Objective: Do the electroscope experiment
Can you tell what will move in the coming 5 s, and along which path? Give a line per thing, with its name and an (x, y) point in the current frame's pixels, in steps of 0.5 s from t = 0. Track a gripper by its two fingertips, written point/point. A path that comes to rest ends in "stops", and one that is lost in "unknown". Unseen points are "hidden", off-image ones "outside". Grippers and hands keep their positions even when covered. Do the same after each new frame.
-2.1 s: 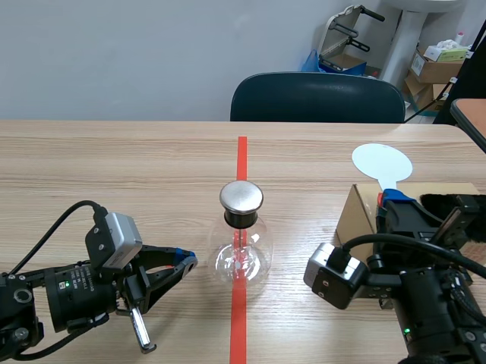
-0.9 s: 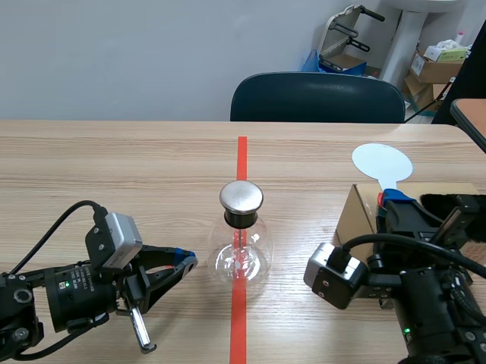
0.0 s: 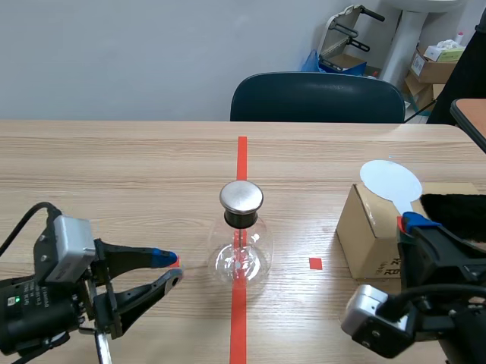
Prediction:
white paddle with red handle: (395, 190) (402, 216) (412, 214) (412, 220) (407, 224) stops
robot's left gripper: (177, 263)/(181, 271) (161, 244)/(171, 272) (130, 246)/(142, 294) (120, 241)/(127, 296) (119, 238)/(127, 292) (119, 238)/(127, 292) (120, 241)/(127, 295) (120, 242)/(127, 295) (121, 250)/(129, 302) stops
robot's right gripper: (405, 226)/(406, 225) (416, 251)/(417, 250) (425, 248)/(425, 247) (424, 251)/(424, 251) (415, 256)/(416, 255) (415, 256)/(416, 255) (401, 281)/(433, 226) stops

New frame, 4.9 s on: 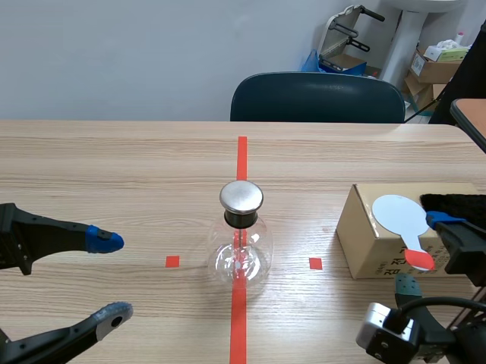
robot's left gripper: (121, 250)/(129, 302) (121, 250)/(129, 302) (121, 250)/(129, 302) (121, 250)/(129, 302) (121, 250)/(129, 302) (120, 238)/(132, 284) (110, 196)/(135, 223) (40, 188)/(75, 203) outside/(24, 217) (2, 178)/(47, 194) (9, 164)/(55, 181)
robot's right gripper: (401, 281)/(432, 226) (401, 281)/(432, 226) (401, 281)/(432, 226) (401, 281)/(432, 226) (401, 281)/(432, 226) (401, 284)/(433, 230) outside (419, 286)/outside (356, 219)/(419, 151) (340, 197)/(407, 136) (340, 197)/(407, 136)

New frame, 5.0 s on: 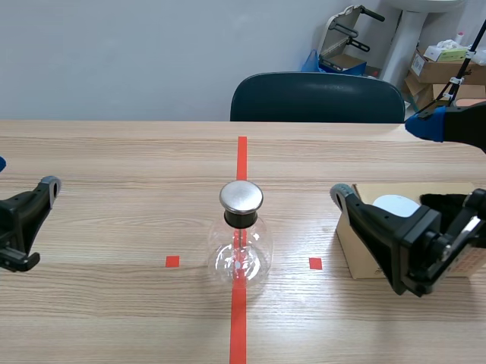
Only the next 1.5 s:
robot's left gripper: (9, 164)/(55, 181) (10, 149)/(56, 165) (10, 178)/(57, 197) (12, 168)/(60, 187)

